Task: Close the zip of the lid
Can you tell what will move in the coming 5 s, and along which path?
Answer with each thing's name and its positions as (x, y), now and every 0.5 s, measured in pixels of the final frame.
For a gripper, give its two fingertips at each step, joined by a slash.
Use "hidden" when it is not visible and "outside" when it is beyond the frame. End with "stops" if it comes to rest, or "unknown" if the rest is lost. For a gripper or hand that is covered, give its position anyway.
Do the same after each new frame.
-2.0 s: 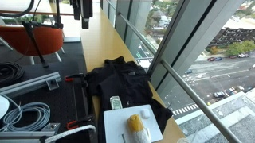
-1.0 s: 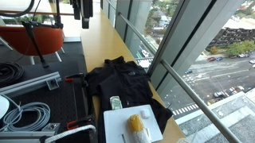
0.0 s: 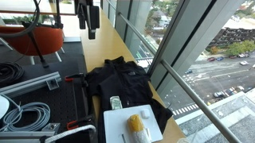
gripper: (92, 39)/(83, 30) (111, 58)/(101, 48) (116, 78)/(107, 68) (127, 96)/(119, 84) (134, 105)/(126, 93) (136, 106)/(128, 95) (134, 105)/(127, 95) (133, 102)/(126, 92) (131, 105)/(124, 94) (130, 104)/(124, 96) (128, 102)/(126, 99)

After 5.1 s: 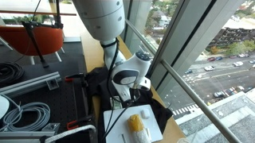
black jacket zipper pull: (128, 103) (126, 98) (123, 89) (119, 79) (116, 72) (114, 66) (112, 62) stops
gripper: (127, 101)/(127, 100) (127, 98)/(126, 98) (124, 89)/(124, 89) (119, 80)/(119, 80) (117, 75)/(116, 74) (114, 69)/(114, 69) (113, 63)/(112, 63) (112, 61)/(112, 60) (112, 59)/(111, 59) (112, 59)/(111, 58) (113, 58)/(109, 55)

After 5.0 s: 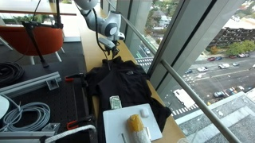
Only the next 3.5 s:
gripper: (113, 58)/(109, 55) (115, 56)/(106, 51) (114, 58)/(105, 52) (117, 64)/(107, 56) (123, 62)/(111, 53) (120, 58)/(107, 49) stops

